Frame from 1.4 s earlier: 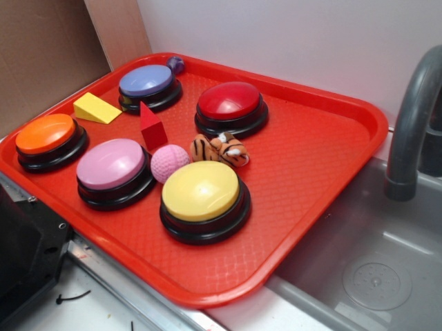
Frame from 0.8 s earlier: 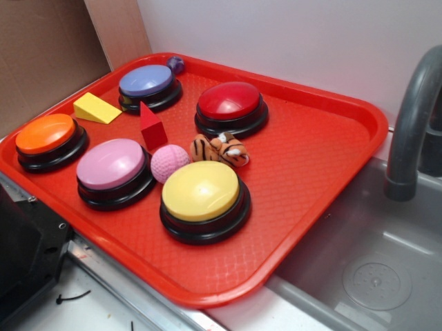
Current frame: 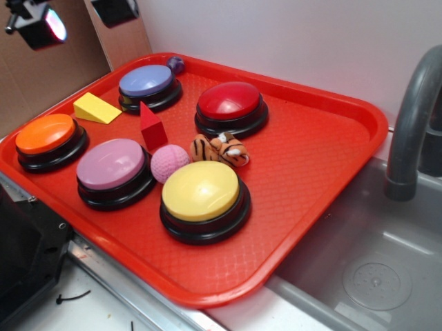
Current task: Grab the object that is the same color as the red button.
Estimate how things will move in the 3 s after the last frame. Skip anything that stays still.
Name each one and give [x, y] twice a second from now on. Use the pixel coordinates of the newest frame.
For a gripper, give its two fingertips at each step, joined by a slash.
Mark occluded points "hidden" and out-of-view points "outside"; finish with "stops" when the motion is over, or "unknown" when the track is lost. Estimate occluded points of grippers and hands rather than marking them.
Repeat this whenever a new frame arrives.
red triangular block: [152, 128] [152, 128] [152, 128] [152, 128] [150, 131] [147, 123] [146, 82]
robot's right gripper: [65, 43]/[122, 23] [104, 75]/[157, 58] [130, 103]/[179, 87] [131, 127]/[180, 113] [135, 145]/[177, 135] [137, 147]/[169, 139] [129, 116]/[163, 109]

